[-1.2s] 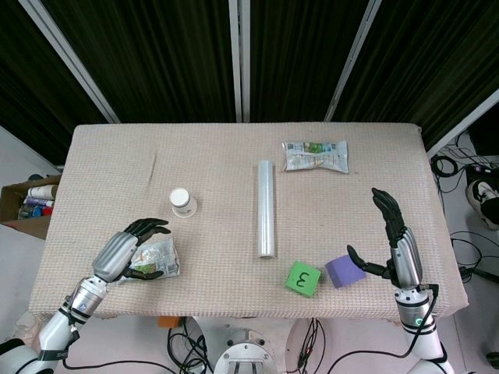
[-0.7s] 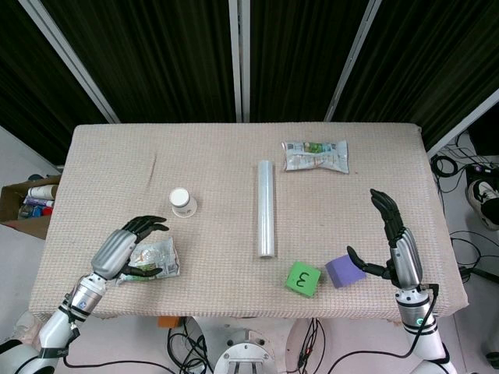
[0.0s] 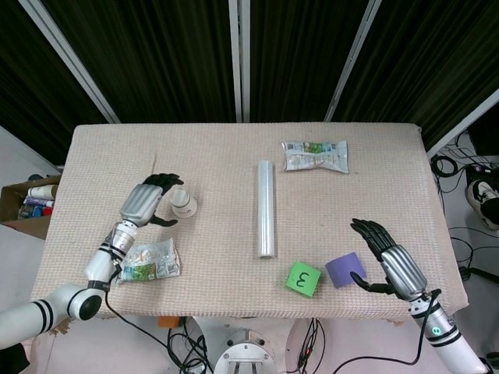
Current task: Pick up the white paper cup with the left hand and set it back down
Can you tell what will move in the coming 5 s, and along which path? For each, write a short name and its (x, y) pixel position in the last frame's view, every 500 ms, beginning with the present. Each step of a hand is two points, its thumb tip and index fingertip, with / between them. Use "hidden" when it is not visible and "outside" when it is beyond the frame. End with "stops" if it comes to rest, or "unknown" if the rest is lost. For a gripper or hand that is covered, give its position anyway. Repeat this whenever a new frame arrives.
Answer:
white paper cup: (182, 203) (182, 202) (183, 200) (192, 197) (185, 194) (180, 193) (182, 192) (182, 192) (183, 189) (185, 187) (183, 190)
left robot hand: (177, 221)/(183, 183) (184, 217)/(190, 183) (184, 209)/(187, 188) (195, 205)/(193, 185) (183, 206)/(182, 178) (175, 207)/(179, 175) (183, 207)/(190, 175) (190, 204)/(194, 179) (191, 197)/(189, 177) (191, 198)/(186, 175) (182, 204)/(178, 177)
right robot hand: (351, 273)/(351, 224) (352, 271)/(353, 224) (354, 270)/(357, 223) (356, 271)/(359, 223) (356, 272)/(359, 224) (356, 272)/(359, 225) (358, 273)/(361, 225) (361, 272)/(366, 225) stops

